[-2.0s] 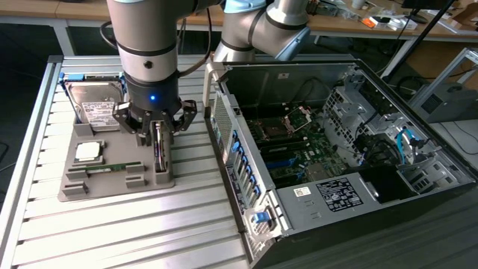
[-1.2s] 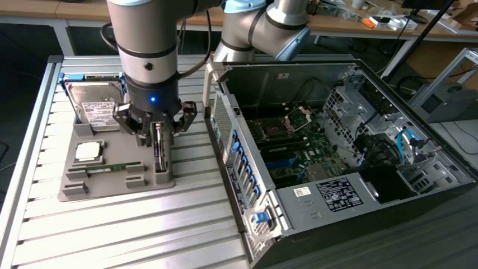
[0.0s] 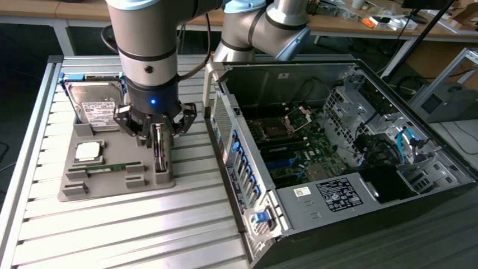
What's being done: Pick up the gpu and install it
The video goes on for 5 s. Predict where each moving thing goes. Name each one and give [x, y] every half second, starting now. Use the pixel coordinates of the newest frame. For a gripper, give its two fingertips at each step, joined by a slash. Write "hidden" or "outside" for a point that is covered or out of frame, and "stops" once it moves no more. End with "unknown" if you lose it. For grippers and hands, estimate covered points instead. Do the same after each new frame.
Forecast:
gripper: [170, 143]/[150, 144] [171, 143]/[150, 145] [171, 144]/[150, 145] [171, 145]/[151, 146] [171, 145]/[151, 147] [170, 144]/[151, 146] [170, 142]/[150, 143] [168, 137]/[148, 138] [166, 136]/[147, 137] stops

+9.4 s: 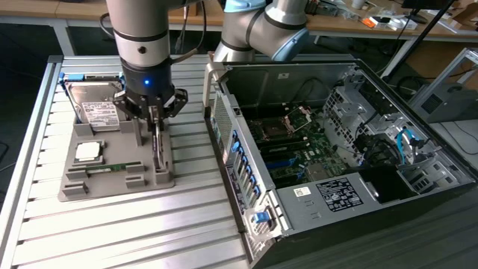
graphics card: [158, 137] [157, 135] [157, 133] [157, 131] [157, 130] [156, 127] [156, 125] [156, 124] [156, 122] stops
gripper: [160, 128]/[151, 128] [160, 125]/[151, 126] [159, 123]/[151, 124] [159, 122]/[150, 122] [159, 121]/[150, 121] [159, 119]/[150, 119] [159, 116]/[150, 116] [159, 114]/[149, 114] [159, 113]/[149, 113] stops

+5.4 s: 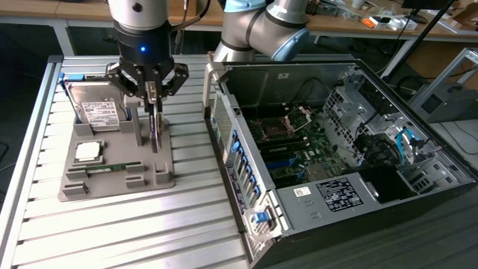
graphics card: [155, 117] [155, 116] [155, 114] [154, 113] [154, 111] [154, 110] [154, 108] [154, 106] [153, 104] [153, 102] [153, 99]
gripper: [158, 108]/[149, 108] [158, 107]/[149, 107] [158, 105]/[148, 105] [158, 104]/[148, 104] [158, 102]/[148, 102] [158, 101]/[148, 101] [158, 99]/[148, 99] [157, 97]/[147, 97] [157, 95]/[147, 95] [157, 92]/[147, 93] [157, 90]/[147, 90]

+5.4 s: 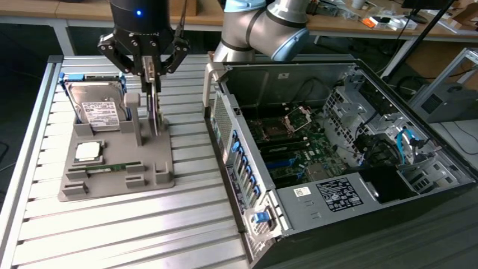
graphics card: [152, 97] [152, 93] [152, 90] [152, 87] [151, 84] [151, 81] [150, 78] [150, 75] [150, 72] [150, 69] [149, 66]
gripper: [157, 88]/[147, 88] [156, 85]/[146, 85] [156, 81]/[146, 81] [156, 77]/[145, 77] [156, 75]/[145, 75] [155, 72]/[145, 72] [155, 70]/[144, 70] [155, 66]/[144, 66] [155, 64]/[144, 64] [155, 61]/[143, 61] [155, 58]/[143, 58]

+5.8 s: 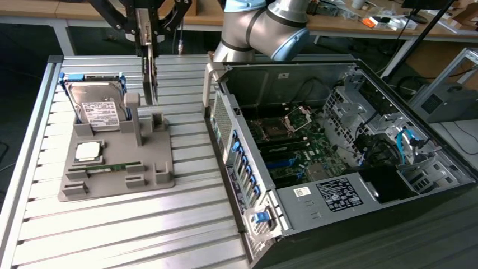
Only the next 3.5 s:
graphics card: [149, 61] [148, 58] [148, 54] [148, 50] [148, 47] [147, 45] [147, 41] [146, 37]
gripper: [154, 53]/[143, 53] [154, 49]/[142, 48] [153, 44]/[142, 44] [153, 40]/[141, 40] [153, 36]/[141, 36] [153, 33]/[140, 33] [152, 29]/[140, 29] [152, 25]/[139, 25]

